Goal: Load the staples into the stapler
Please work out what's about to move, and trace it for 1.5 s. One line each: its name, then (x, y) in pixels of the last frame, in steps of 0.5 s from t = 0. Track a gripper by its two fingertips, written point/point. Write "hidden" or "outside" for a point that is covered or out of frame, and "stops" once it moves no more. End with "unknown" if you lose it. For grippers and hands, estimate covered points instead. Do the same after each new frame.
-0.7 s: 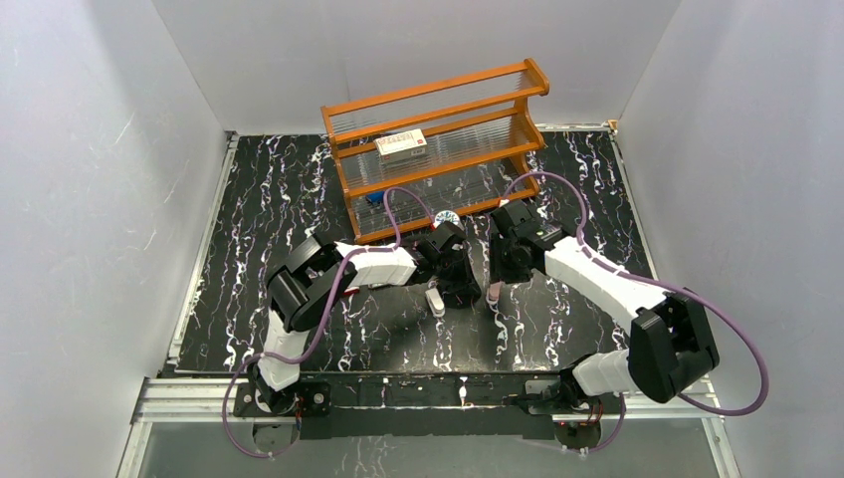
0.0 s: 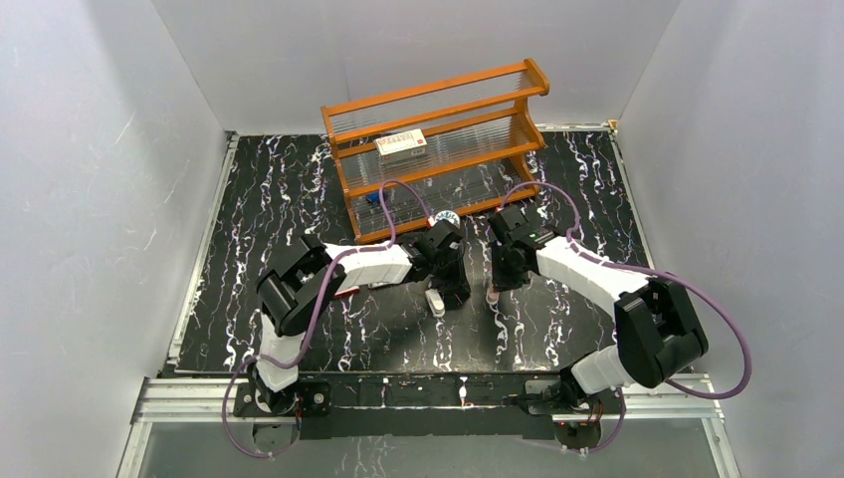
robot's left gripper: (464, 289)/(468, 288) (436, 258)/(455, 257) (325, 236)/(367, 237) (237, 231)/(282, 225)
robot's right gripper: (496, 288)/(498, 288) (499, 249)/(519, 250) (534, 227)/(577, 230) (569, 200)/(617, 206)

